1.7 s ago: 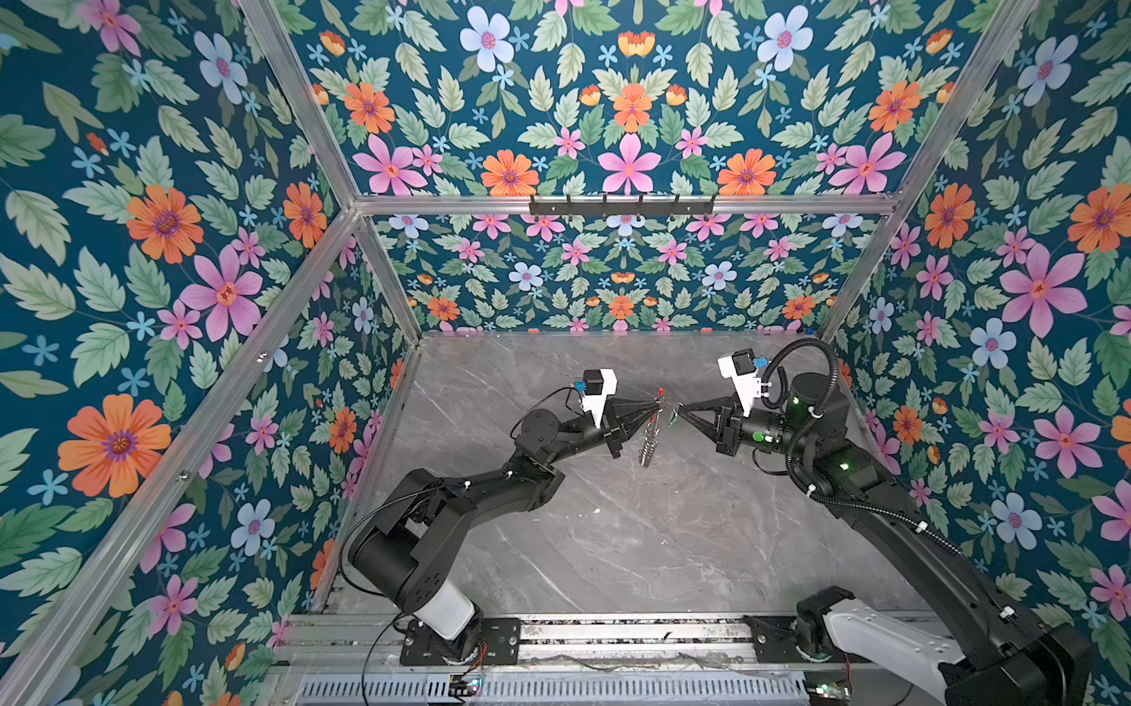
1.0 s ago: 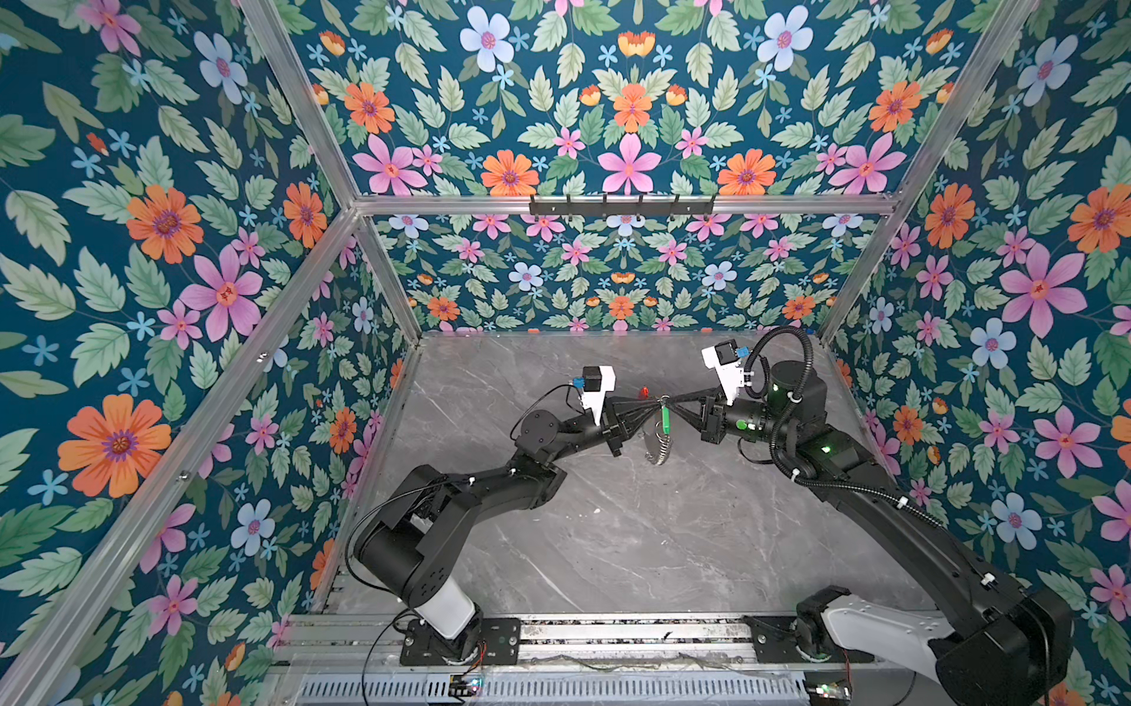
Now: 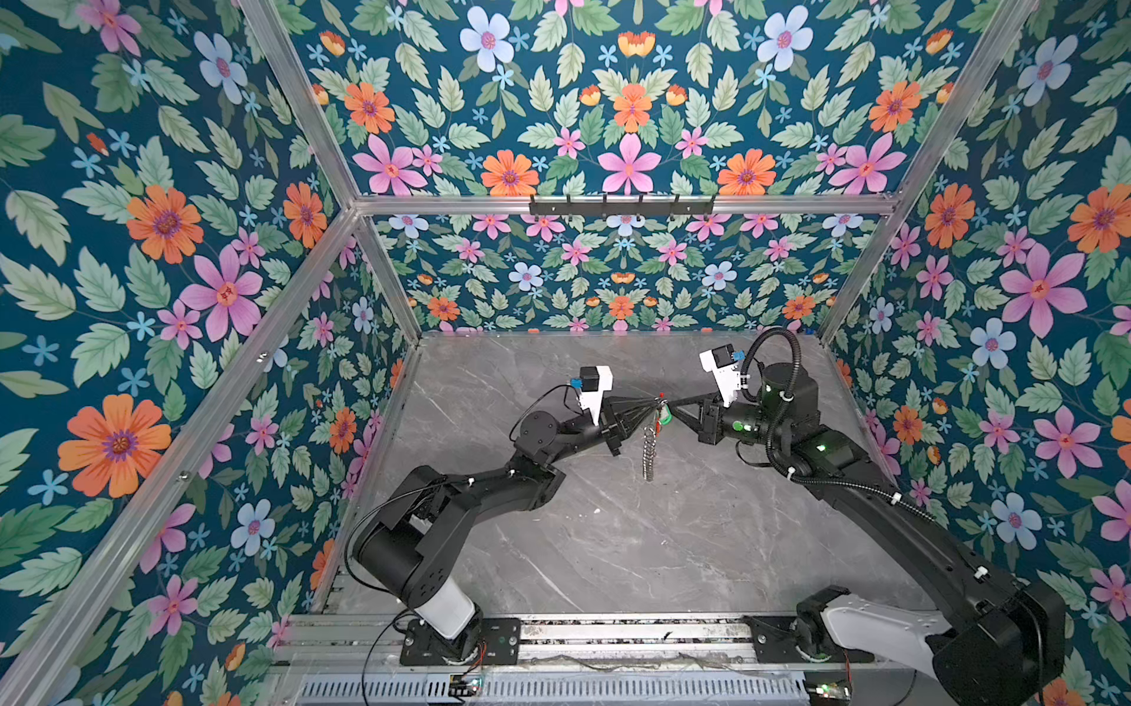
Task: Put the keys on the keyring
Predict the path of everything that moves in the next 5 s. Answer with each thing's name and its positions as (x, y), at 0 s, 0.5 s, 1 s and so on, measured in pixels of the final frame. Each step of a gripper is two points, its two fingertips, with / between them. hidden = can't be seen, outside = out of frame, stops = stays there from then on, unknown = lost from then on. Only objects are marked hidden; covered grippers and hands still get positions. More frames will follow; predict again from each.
metal keyring plate with red handle: (652, 438) (656, 440) (659, 436) (660, 427) (658, 434) (656, 428) (653, 430) (654, 427) (657, 422) (650, 394) (661, 367)
key with green tag: (666, 413) (668, 409) (669, 409) (669, 411) (668, 411) (666, 410) (663, 416) (667, 410) (673, 403) (661, 375) (665, 342)
robot's left gripper: (657, 403)/(657, 403) (660, 403)/(660, 403) (660, 402)/(660, 402) (662, 399)/(662, 399) (662, 399)/(662, 399) (659, 401)/(659, 401) (658, 405)/(658, 405) (664, 400)/(664, 400) (665, 387)/(665, 387) (652, 360)/(652, 360) (655, 327)/(655, 327)
robot's right gripper: (669, 405)/(670, 405) (674, 397)/(674, 397) (675, 410)/(675, 410) (677, 406)/(677, 406) (674, 401)/(674, 401) (672, 402)/(672, 402) (663, 409)/(663, 409) (671, 410)/(673, 410) (690, 402)/(697, 400) (674, 375)/(680, 374) (673, 326)/(676, 325)

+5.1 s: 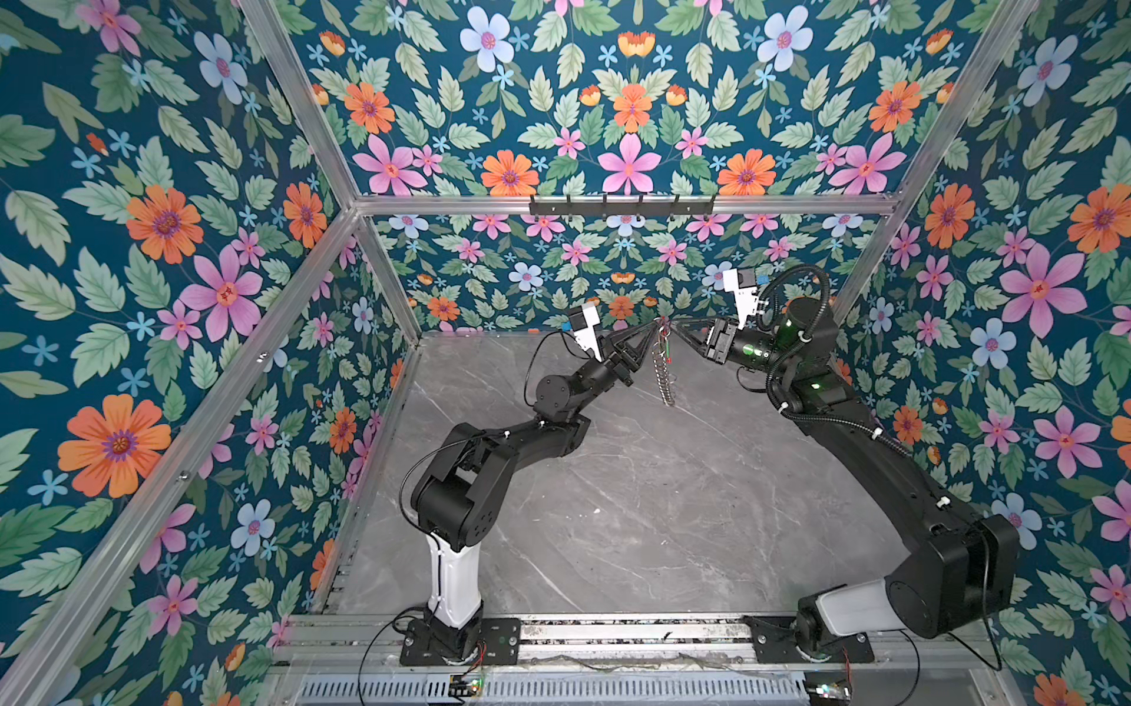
metal keyring plate with red handle: (663, 364) (659, 350) (650, 339) (654, 343) (648, 338) (649, 335) (662, 362) (652, 385) (654, 373) (638, 401) (632, 402)
key with green tag: (666, 337) (664, 325) (663, 318) (660, 319) (658, 320) (662, 325) (676, 344) (671, 369) (663, 371) stops
robot's left gripper: (655, 322)/(655, 322) (656, 304)/(656, 304) (654, 300)/(654, 300) (653, 300)/(653, 300) (651, 300)/(651, 300) (651, 299)/(651, 299) (638, 314)/(642, 319) (646, 330)/(647, 334) (649, 342)/(648, 348) (639, 335)/(640, 338) (638, 345)/(639, 351)
robot's right gripper: (672, 322)/(675, 322) (665, 307)/(668, 308) (663, 304)/(663, 304) (662, 303)/(662, 303) (660, 302)/(661, 302) (657, 304)/(657, 304) (671, 322)/(671, 322) (664, 356)/(664, 356) (651, 359)/(651, 359) stops

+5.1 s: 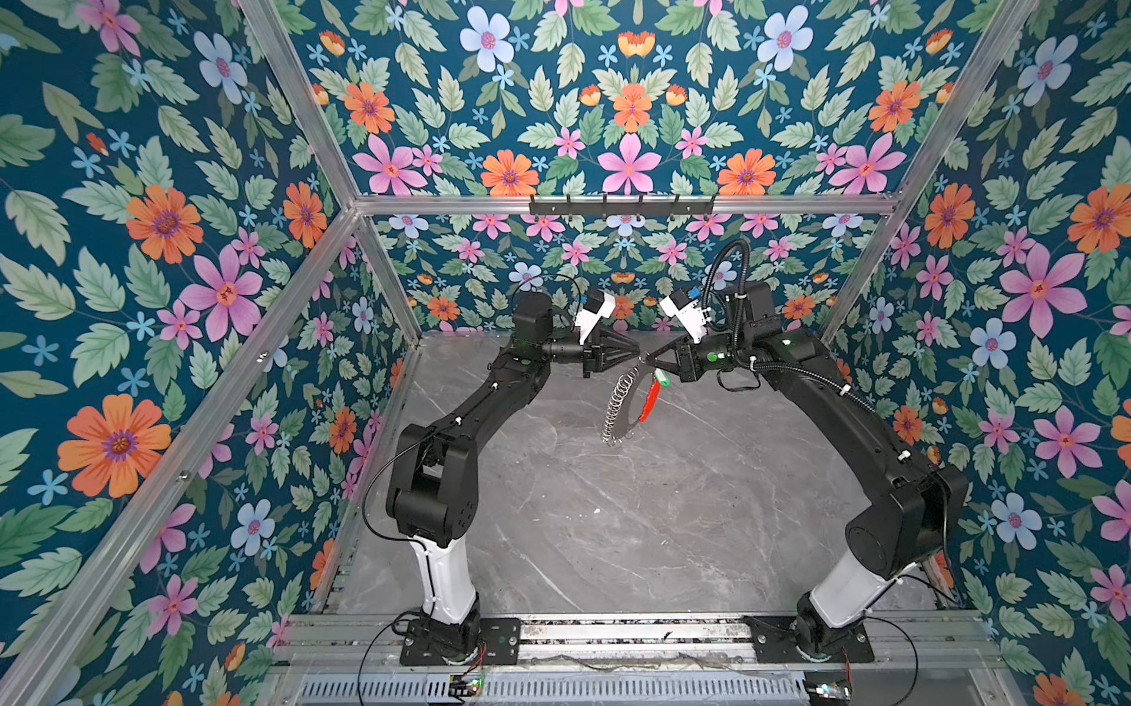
metal keyring plate with red handle: (631, 402) (636, 383) (640, 378) (636, 385) (650, 366) (648, 361) (644, 365) (628, 359) (633, 361) stops
key with green tag: (657, 372) (656, 371) (656, 371) (649, 358) (653, 349) stops
robot's left gripper: (639, 346)/(639, 351) (641, 348)/(642, 354) (642, 352)/(642, 352) (640, 337)/(640, 337) (647, 332)/(647, 332) (648, 330)/(648, 330) (645, 328)/(645, 328) (653, 324)/(653, 324) stops
robot's right gripper: (648, 360)/(648, 360) (645, 358)/(645, 358) (645, 358)/(645, 358) (669, 347)/(675, 346) (662, 330)/(665, 330) (658, 332)/(658, 332) (655, 340)/(655, 340) (645, 338)/(645, 338) (674, 334)/(677, 334) (659, 330)/(662, 329) (660, 330)/(660, 330)

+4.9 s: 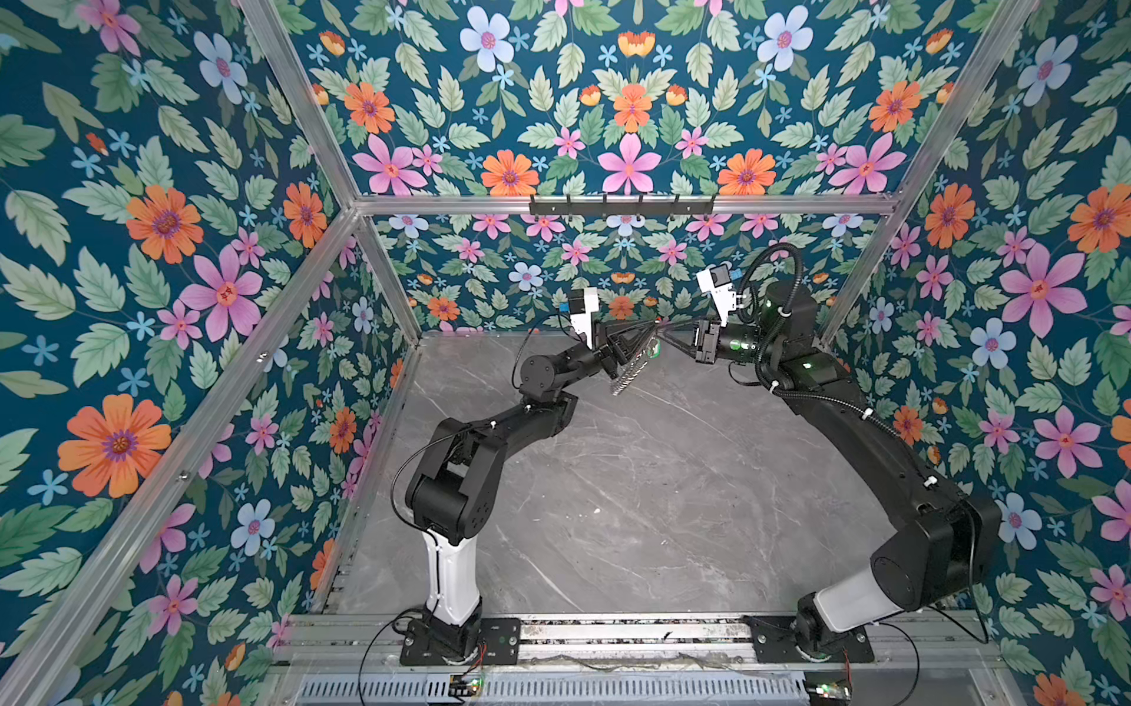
metal keyring plate with red handle: (636, 360) (646, 383) (656, 407) (657, 414) (643, 403) (657, 372) (639, 372) (647, 370) (644, 366) (634, 360) (629, 360)
key with green tag: (654, 344) (657, 368) (660, 392) (661, 396) (661, 393) (665, 356) (656, 350) stops
robot's left gripper: (654, 322)/(654, 322) (648, 349)/(652, 358) (646, 366)/(649, 376) (655, 369)/(656, 374) (656, 371)/(656, 371) (648, 335)/(648, 335) (648, 328)/(648, 328) stops
robot's right gripper: (658, 330)/(658, 330) (654, 366)/(654, 366) (658, 382)/(659, 381) (656, 379)/(657, 379) (661, 376)/(663, 374) (675, 348)/(682, 346) (667, 337)/(670, 334) (657, 341)/(659, 340) (655, 342)/(655, 342) (639, 350)/(639, 350) (673, 343)/(678, 340)

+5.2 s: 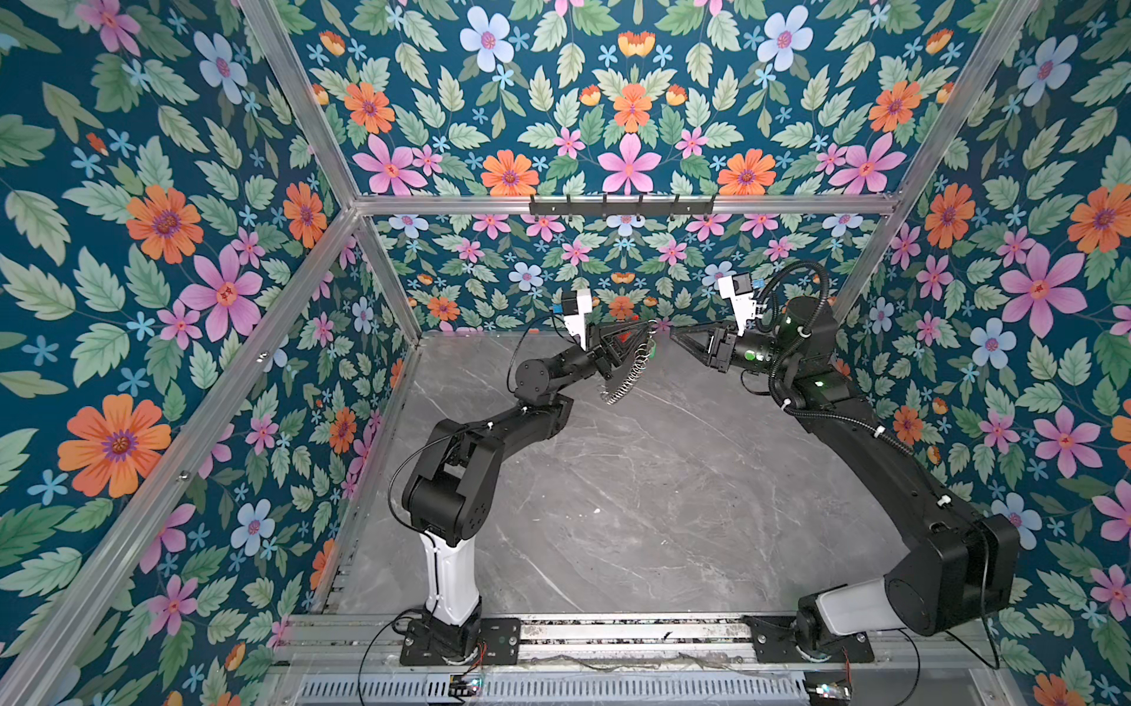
metal keyring plate with red handle: (627, 362) (652, 369) (643, 371) (649, 395) (647, 407) (660, 401) (661, 401) (657, 365) (641, 373) (630, 357) (637, 353)
key with green tag: (650, 344) (660, 349) (657, 348) (664, 372) (656, 390) (655, 392) (661, 392) (663, 349) stops
robot's left gripper: (648, 323)/(648, 323) (651, 326)/(651, 326) (653, 329)/(653, 329) (647, 353)/(652, 362) (652, 365)/(654, 374) (654, 369)/(656, 375) (656, 372)/(656, 372) (652, 333)/(652, 333) stops
robot's right gripper: (672, 333)/(676, 330) (660, 327)/(661, 326) (661, 330)/(661, 330) (662, 362)/(662, 362) (659, 375)/(659, 374) (655, 375)/(656, 375) (659, 373)/(665, 367) (669, 355)/(677, 349) (661, 343)/(668, 336) (655, 344)/(655, 343) (645, 348)/(645, 348)

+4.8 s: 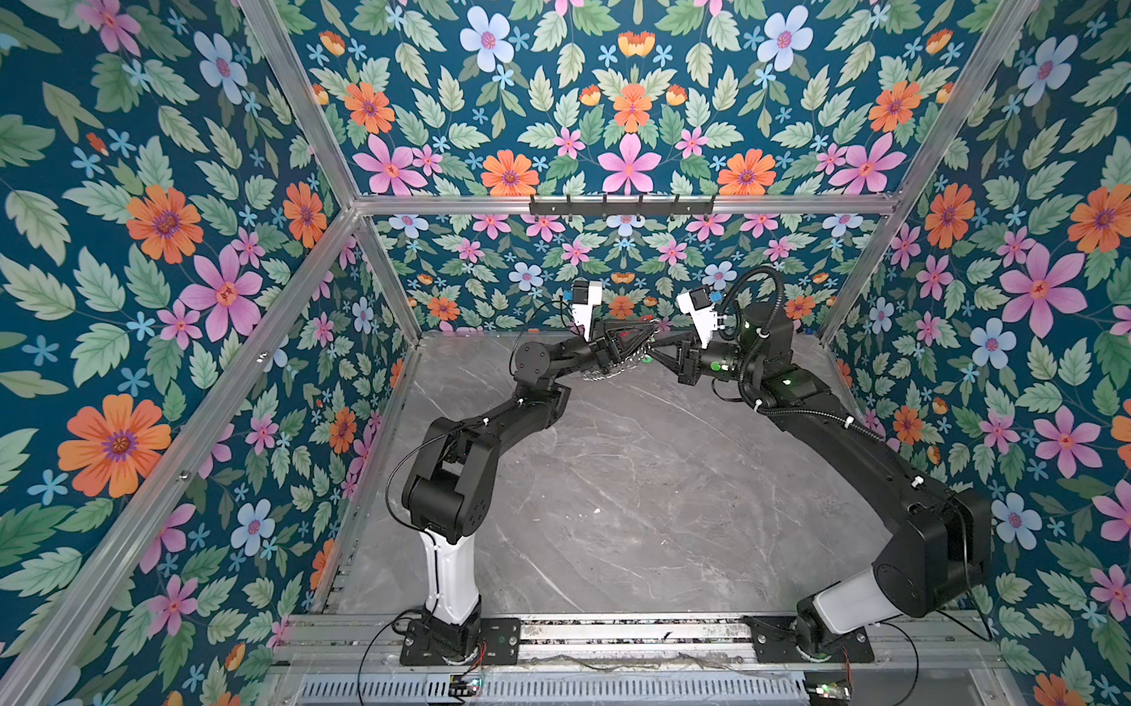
metal keyring plate with red handle: (624, 348) (656, 361) (643, 364) (663, 371) (662, 373) (661, 376) (661, 384) (663, 414) (629, 439) stops
key with green tag: (649, 348) (664, 344) (659, 343) (666, 351) (663, 351) (666, 357) (668, 369) (667, 402) (670, 425) (673, 434) (673, 439)
robot's left gripper: (653, 326)/(653, 326) (654, 328)/(654, 328) (654, 328)/(654, 328) (657, 331)/(657, 331) (657, 330)/(657, 330) (658, 328)/(658, 328) (632, 339)/(638, 345) (618, 367)/(625, 374) (617, 371)/(625, 377) (619, 376)/(626, 383) (609, 379)/(620, 387)
robot's right gripper: (644, 348)/(645, 348) (662, 356)/(663, 354) (673, 360)/(680, 355) (666, 334)/(672, 329) (664, 329)/(664, 329) (664, 327)/(664, 327) (673, 346)/(673, 346) (655, 385)/(655, 385) (659, 413)/(659, 413) (667, 435)/(668, 435) (669, 425)/(683, 422)

